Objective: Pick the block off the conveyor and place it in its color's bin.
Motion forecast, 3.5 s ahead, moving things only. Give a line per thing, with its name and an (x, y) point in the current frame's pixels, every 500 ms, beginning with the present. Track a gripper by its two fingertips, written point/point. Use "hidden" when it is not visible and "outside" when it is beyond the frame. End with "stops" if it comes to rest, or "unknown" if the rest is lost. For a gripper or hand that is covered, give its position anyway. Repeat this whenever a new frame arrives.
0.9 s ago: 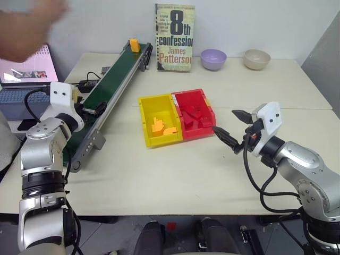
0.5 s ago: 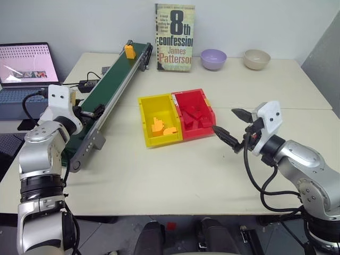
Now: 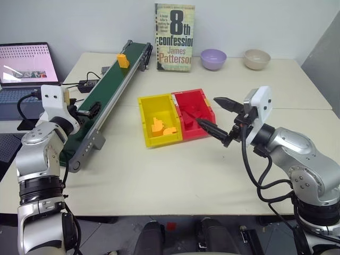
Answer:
orange block: (123, 61) (115, 71) (106, 84) (95, 99) (87, 109) (126, 94) (144, 106) (156, 114)
left gripper: (99, 103)/(76, 99) (103, 100)/(81, 97) (105, 103)/(84, 100) (106, 103)/(86, 100) (98, 106)/(89, 105) (139, 95)/(130, 92) (156, 102)/(144, 93) (166, 106)/(152, 94)
right gripper: (196, 119)/(214, 99) (184, 129)/(197, 104) (182, 129)/(196, 104) (180, 129)/(193, 103) (182, 129)/(195, 104) (190, 140)/(203, 117) (192, 140)/(209, 119) (193, 141)/(212, 120)

